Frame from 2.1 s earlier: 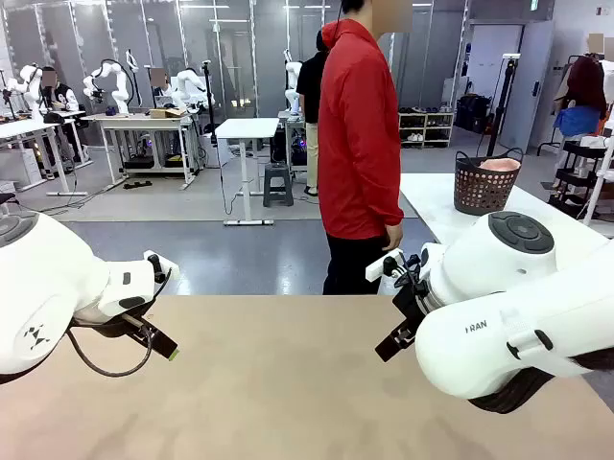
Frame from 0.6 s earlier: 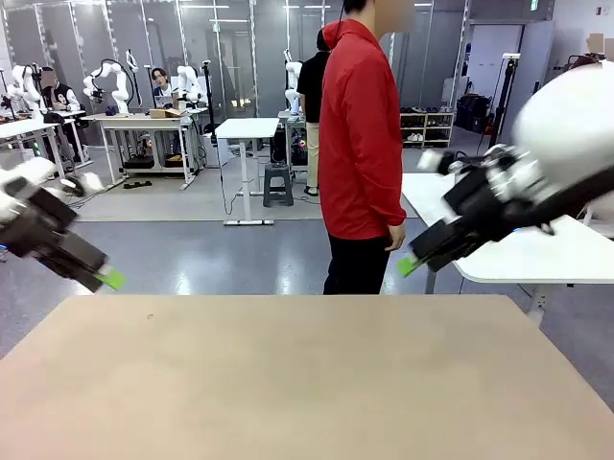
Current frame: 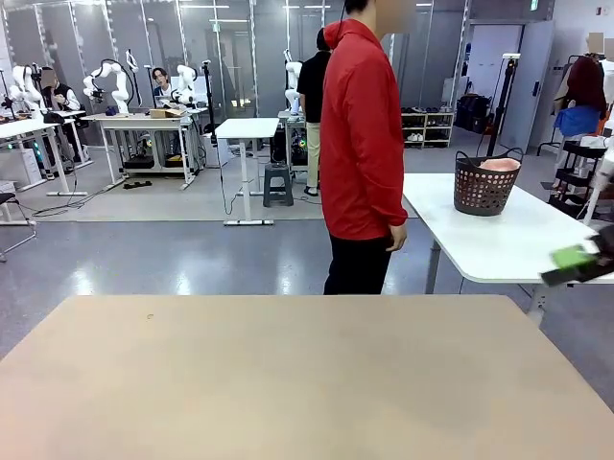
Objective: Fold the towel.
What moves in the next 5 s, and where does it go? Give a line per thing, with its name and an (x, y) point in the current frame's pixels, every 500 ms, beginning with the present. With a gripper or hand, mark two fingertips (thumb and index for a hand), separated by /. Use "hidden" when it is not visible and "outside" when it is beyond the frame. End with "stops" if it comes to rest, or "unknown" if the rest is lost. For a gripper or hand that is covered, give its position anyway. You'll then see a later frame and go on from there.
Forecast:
black perforated basket: (485, 184) (485, 184) (485, 184) (484, 183) (467, 182) (432, 184) (397, 205) (402, 237) (439, 268) (459, 282) (460, 284)
pink towel: (490, 179) (490, 179) (490, 179) (488, 178) (471, 176) (435, 176) (400, 198) (403, 229) (440, 260) (460, 275) (460, 284)
hand on the left: (404, 240)/(390, 250) (406, 240)/(391, 250) (464, 174)/(466, 183) (471, 168)/(477, 179) (453, 170)/(458, 183) (416, 172)/(422, 186) (363, 183)/(375, 202) (354, 195)/(360, 221) (389, 213)/(392, 243) (436, 235)/(453, 248) (459, 261)/(478, 262)
hand on the right: outside outside outside outside outside (386, 214)/(394, 219) outside (399, 200)/(410, 200) (438, 225)/(457, 225) outside (464, 235)/(476, 236)
robot's right gripper: (552, 285)/(564, 264) outside stops

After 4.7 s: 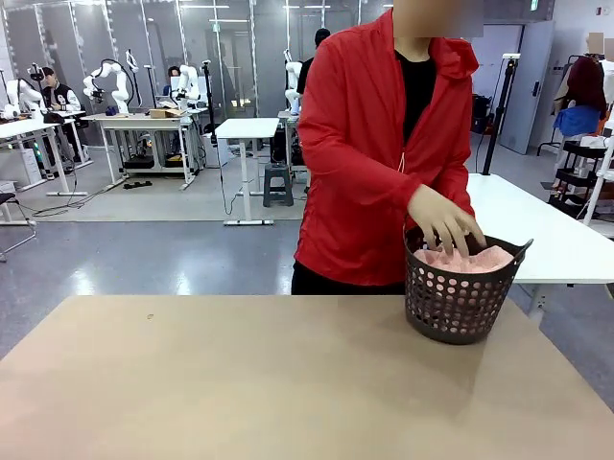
pink towel: (461, 278) (459, 287) (461, 228) (357, 188) (334, 246) (311, 304) (301, 323) (299, 315) (299, 307) (291, 298) (279, 292)
hand on the left: (459, 245)/(484, 245) (459, 272)/(474, 273) (437, 196)/(444, 208) (301, 145)/(307, 155) (319, 196)/(326, 210) (336, 247)/(345, 265) (338, 257)/(346, 273) (329, 239)/(335, 251) (306, 230)/(309, 239) (220, 242)/(222, 254) (179, 222)/(178, 234)
hand on the right: outside (464, 235)/(476, 236) outside (468, 237)/(475, 237) (465, 233)/(475, 232) (462, 229)/(476, 228) (435, 229)/(444, 232) (392, 233)/(392, 243) (358, 229)/(350, 243) (353, 212)/(343, 224) (357, 215)/(353, 229)

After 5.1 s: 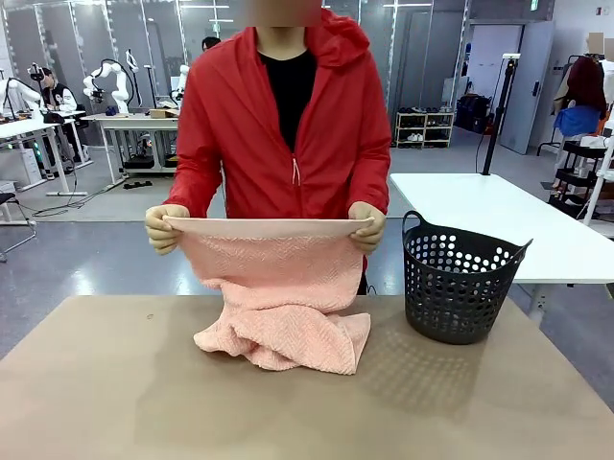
pink towel: (276, 290) (274, 280) (275, 279) (283, 277) (286, 275) (287, 274) (288, 274) (286, 272) (284, 269) stops
hand on the left: (173, 217)/(172, 228) (159, 203)/(159, 217) (158, 204)/(157, 218) (167, 196)/(168, 210) (170, 192)/(171, 206) (168, 190)/(171, 203) (167, 188)/(170, 201) (164, 184)/(167, 196) (161, 178)/(163, 190) stops
hand on the right: (359, 217)/(356, 231) (378, 197)/(374, 215) (384, 195)/(379, 211) (397, 192)/(393, 209) (404, 191)/(399, 207) (407, 190)/(402, 206) (410, 188)/(404, 205) (411, 185)/(405, 201) (413, 179)/(405, 196) (415, 176)/(408, 193) (415, 174)/(409, 191)
robot's left gripper: outside outside outside outside outside outside/(0, 162) (41, 182)/(65, 141) (124, 175)/(134, 134) (174, 187)/(186, 151) (189, 207)/(199, 175) (200, 213)/(200, 210)
robot's right gripper: outside outside outside (580, 182)/(594, 190) (514, 167)/(518, 190) (512, 166)/(519, 190) (442, 156)/(454, 191) (410, 148)/(425, 182) (385, 162)/(392, 193) (374, 183)/(380, 213) (371, 212)/(372, 219)

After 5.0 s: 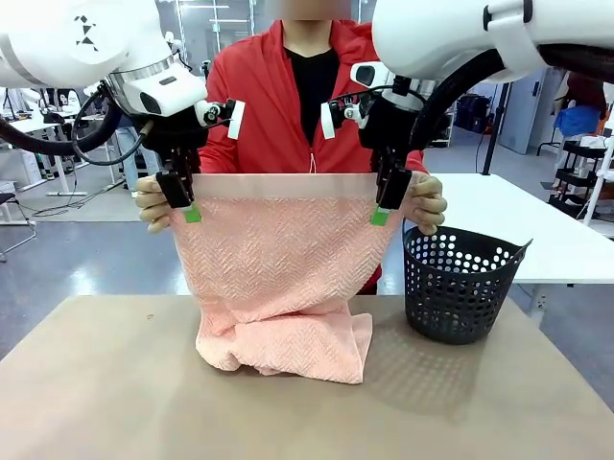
pink towel: (284, 267) (284, 268) (284, 269) (281, 269) (279, 269) (279, 269) (279, 268) (279, 263) (283, 257) (286, 251) (287, 247)
hand on the left: (160, 176)/(164, 189) (161, 176)/(164, 188) (160, 178)/(162, 191) (169, 214)/(168, 228) (184, 263)/(182, 278) outside outside outside outside outside (163, 147)/(164, 163)
hand on the right: (415, 174)/(409, 191) (415, 175)/(407, 191) (413, 177)/(404, 193) (412, 178)/(401, 195) outside outside (355, 308)/(365, 317) outside outside outside (405, 143)/(396, 158)

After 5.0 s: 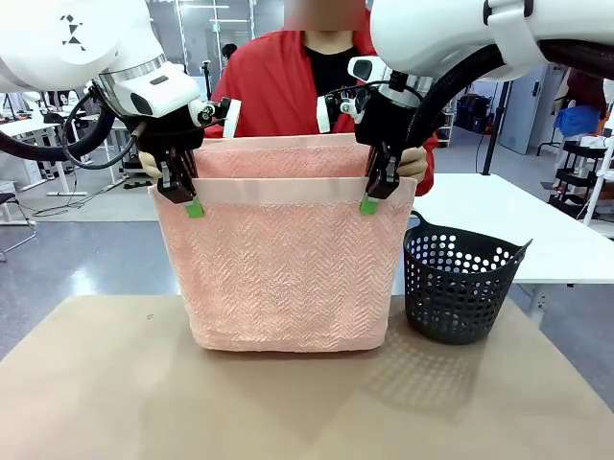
hand on the left: (163, 147)/(164, 163) (155, 161)/(148, 178) (163, 170)/(161, 174) (163, 166)/(162, 172) (164, 162)/(164, 169) (168, 157)/(169, 164) (174, 149)/(177, 159) (175, 147)/(179, 157) (174, 147)/(176, 157) stops
hand on the right: (405, 143)/(396, 158) (403, 164)/(403, 179) (401, 172)/(393, 187) (402, 171)/(394, 185) (403, 170)/(394, 184) (405, 165)/(396, 179) (408, 158)/(398, 172) (410, 155)/(401, 169) (412, 154)/(403, 167) (413, 156)/(406, 169) (415, 158)/(409, 171)
robot's left gripper: (199, 214)/(199, 213) (199, 214)/(199, 213) (199, 214)/(199, 213) (199, 214)/(199, 213) (193, 220)/(202, 194) (184, 169)/(190, 134) (184, 155)/(191, 113) (196, 167)/(204, 126) (212, 192)/(219, 161) (211, 199)/(215, 178) (213, 191)/(214, 187)
robot's right gripper: (365, 212)/(365, 212) (365, 212)/(365, 212) (365, 211)/(365, 212) (365, 211)/(365, 212) (365, 200)/(367, 219) (378, 147)/(380, 172) (386, 114)/(391, 153) (382, 131)/(386, 168) (373, 164)/(378, 194) (376, 197)/(377, 204) (375, 197)/(376, 203)

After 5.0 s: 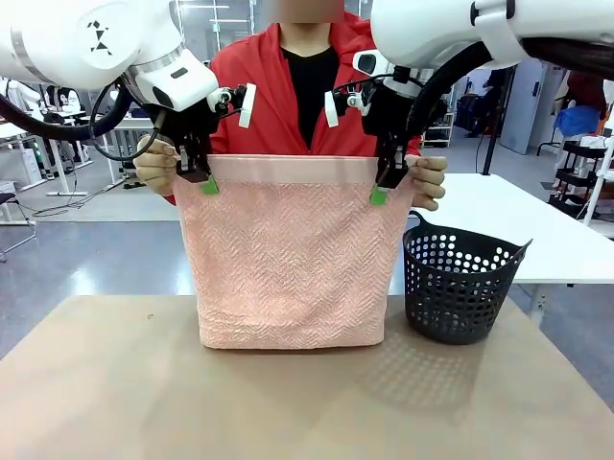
pink towel: (291, 248) (291, 251) (291, 254) (291, 252) (291, 247) (291, 238) (292, 224) (292, 218) (292, 220) (292, 220) (293, 215)
hand on the left: (175, 150)/(177, 162) (187, 241)/(190, 257) (199, 333)/(204, 352) outside outside (185, 227)/(187, 239) (172, 173)/(173, 184) (175, 157)/(174, 168) (176, 160)/(178, 178) (177, 161)/(181, 181) (182, 158)/(186, 175)
hand on the right: (415, 158)/(409, 171) (399, 238)/(392, 255) (383, 318)/(376, 339) (383, 311)/(378, 330) outside outside outside (400, 149)/(400, 160) (403, 157)/(402, 172) stops
robot's left gripper: (213, 191)/(214, 187) (213, 194)/(214, 193) (214, 194)/(214, 193) (214, 194)/(214, 193) (214, 194)/(214, 193) (214, 194)/(214, 193) (214, 194)/(214, 192) (214, 194)/(214, 192) (214, 194)/(215, 192) (215, 194)/(215, 192) (210, 198)/(215, 169)

